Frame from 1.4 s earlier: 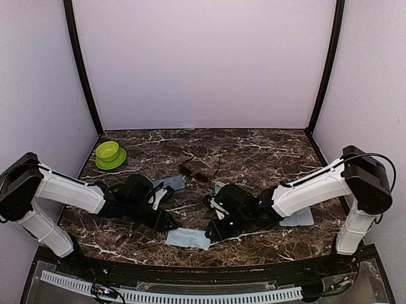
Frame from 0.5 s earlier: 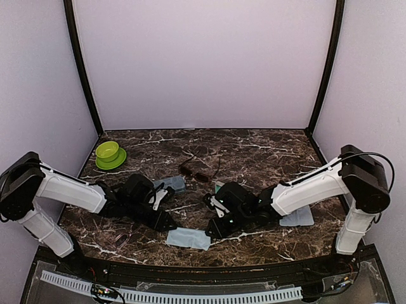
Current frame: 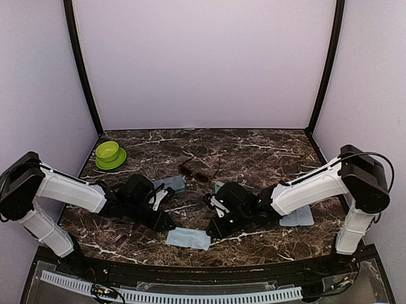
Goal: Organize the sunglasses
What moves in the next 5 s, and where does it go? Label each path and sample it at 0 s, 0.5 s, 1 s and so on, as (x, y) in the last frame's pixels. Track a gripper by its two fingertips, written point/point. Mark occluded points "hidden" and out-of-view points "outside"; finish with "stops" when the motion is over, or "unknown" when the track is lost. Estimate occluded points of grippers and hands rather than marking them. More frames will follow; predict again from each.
light blue folded cloth: (188, 238) (190, 236) (191, 234) (196, 228) (209, 215) (222, 211) (227, 212) stops
robot's left gripper: (171, 225)/(175, 227) (173, 227)/(174, 228) (175, 226)/(175, 227) (180, 217)/(180, 218) (195, 203)/(195, 203) (208, 198)/(209, 198) (215, 200)/(215, 200) (217, 194)/(217, 195) stops
robot's right gripper: (207, 233)/(211, 232) (209, 233)/(210, 232) (209, 231)/(209, 231) (213, 223)/(213, 223) (228, 212)/(228, 212) (241, 211)/(242, 211) (247, 210)/(247, 210) stops

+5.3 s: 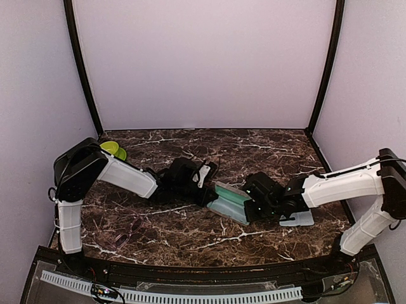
light blue folded cloth: (229, 209) (229, 209) (230, 210) (230, 210) (230, 210) (230, 210) (230, 210) (226, 211) (224, 214) (222, 217) (221, 220)
green-lined glasses case: (233, 203) (233, 203) (233, 203) (233, 203) (233, 203) (233, 203) (233, 203) (229, 205) (226, 208) (223, 211) (221, 213)
robot's left gripper: (217, 197)/(217, 197) (218, 197)/(219, 198) (217, 197)/(220, 199) (215, 193)/(220, 196) (209, 194)/(217, 198) (208, 201)/(216, 205) (210, 201)/(216, 203) (207, 205)/(210, 206) (197, 221)/(202, 223) (173, 207)/(186, 211) (127, 202)/(142, 203)
robot's right gripper: (250, 210)/(250, 210) (249, 210)/(250, 209) (249, 210)/(252, 209) (249, 209)/(255, 208) (255, 212)/(266, 211) (249, 217)/(261, 218) (247, 217)/(257, 218) (245, 217)/(252, 217) (238, 218)/(246, 217) (238, 214)/(249, 211) (226, 208)/(238, 204)

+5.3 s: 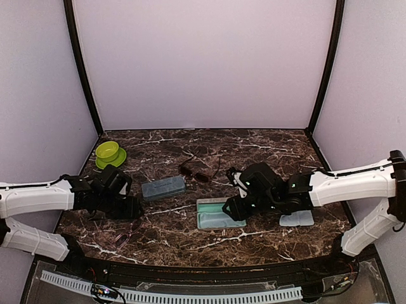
pink clear-framed sunglasses: (127, 232) (134, 235) (144, 240) (147, 241) (148, 241) (148, 241) (151, 240) (157, 240) (163, 238) (168, 220) (180, 206)
robot's left gripper: (130, 214)/(144, 213) (143, 218)/(156, 216) (164, 232)/(175, 233) (151, 213)/(164, 214) (125, 213)/(139, 212) (124, 210)/(138, 210) (126, 211)/(140, 210) (126, 210)/(140, 210) (127, 210)/(141, 210) (131, 186)/(144, 186) (143, 182)/(154, 183)
robot's right gripper: (223, 209)/(235, 205) (222, 209)/(233, 204) (220, 209)/(230, 204) (190, 218)/(200, 214) (161, 222)/(171, 218) (164, 231)/(173, 227) (168, 231)/(173, 228) (174, 228)/(177, 227) (179, 224)/(180, 223) (183, 204)/(184, 204) (201, 188)/(202, 188)

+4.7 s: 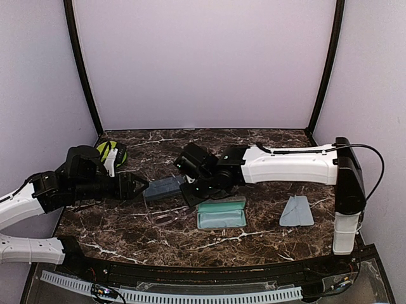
pink clear-framed sunglasses: (169, 214) (186, 202) (190, 201) (191, 202) (192, 202) (192, 203) (193, 203) (195, 204) stops
robot's left gripper: (136, 184)/(149, 184) (150, 187)/(162, 188) (162, 195)/(175, 199) (166, 197)/(179, 201) (167, 197)/(181, 202) (166, 193)/(182, 201) (172, 200)/(187, 211) (178, 206)/(192, 220) (180, 207)/(193, 223) (176, 197)/(191, 217) (182, 206)/(193, 224)
robot's right gripper: (191, 196)/(191, 196) (205, 186)/(206, 186) (209, 184)/(209, 184) (210, 183)/(211, 183) (211, 184)/(211, 184) (210, 184)/(211, 184) (211, 185)/(212, 185) (212, 185)/(213, 184) (210, 188)/(210, 188) stops

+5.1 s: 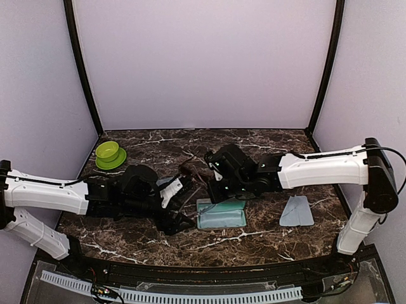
pink clear-framed sunglasses: (199, 204) (200, 205) (202, 206) (203, 207) (207, 208) (213, 206) (215, 202) (215, 201) (215, 201) stops
robot's left gripper: (184, 207)/(194, 225) (188, 212)/(196, 227) (190, 213)/(197, 227) (191, 213)/(197, 229) (187, 208)/(197, 232) (190, 209)/(202, 219) (198, 218)/(209, 217) (205, 219)/(211, 217) stops
robot's right gripper: (209, 191)/(210, 191) (212, 191)/(212, 191) (214, 191)/(215, 191) (214, 194)/(215, 194) (221, 190)/(222, 190) (227, 184)/(227, 183) (227, 178)/(228, 178) (226, 178)/(227, 177) (226, 178)/(227, 178) (226, 178)/(228, 177) (224, 181)/(232, 177)

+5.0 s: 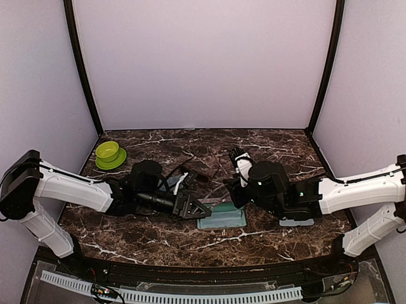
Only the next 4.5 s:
robot's left gripper: (205, 216)/(210, 214) (205, 214)/(209, 213) (200, 213)/(207, 213) (196, 211)/(204, 213) (195, 210)/(203, 213) (196, 209)/(203, 211) (196, 211)/(203, 214) (195, 212)/(201, 218) stops
robot's right gripper: (224, 181)/(233, 176) (231, 179)/(242, 173) (228, 176)/(240, 170) (212, 184)/(224, 178) (215, 189)/(226, 183) (217, 185)/(231, 179) (218, 178)/(231, 174) (222, 181)/(231, 175) (214, 184)/(219, 181) (210, 191)/(215, 187)

